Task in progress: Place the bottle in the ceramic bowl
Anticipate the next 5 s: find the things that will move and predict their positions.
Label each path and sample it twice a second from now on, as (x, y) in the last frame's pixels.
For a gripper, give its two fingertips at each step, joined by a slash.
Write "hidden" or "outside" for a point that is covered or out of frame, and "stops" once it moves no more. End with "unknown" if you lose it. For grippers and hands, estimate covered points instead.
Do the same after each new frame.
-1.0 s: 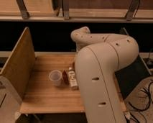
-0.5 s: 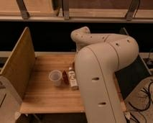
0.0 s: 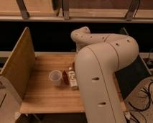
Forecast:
small bottle with white label: (73, 79) (73, 79) (73, 79) (73, 79) (73, 79) (73, 79) (73, 79) (73, 79) (73, 79) (73, 76) (71, 70)
robot's right gripper: (76, 63)/(91, 62) (76, 63)/(91, 62) (76, 63)/(91, 62) (70, 64)/(86, 62) (72, 71)/(87, 66) (69, 76)/(84, 71) (69, 81)/(84, 76) (69, 83)/(83, 80) (70, 85)/(82, 81) (74, 82)/(77, 81) (72, 74)/(73, 74)

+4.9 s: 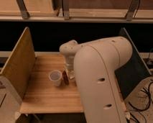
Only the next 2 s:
robot's right gripper: (73, 77)/(74, 76) (75, 64)/(76, 63) (84, 60)/(85, 59) (82, 61)/(86, 59) (78, 63)/(90, 57)

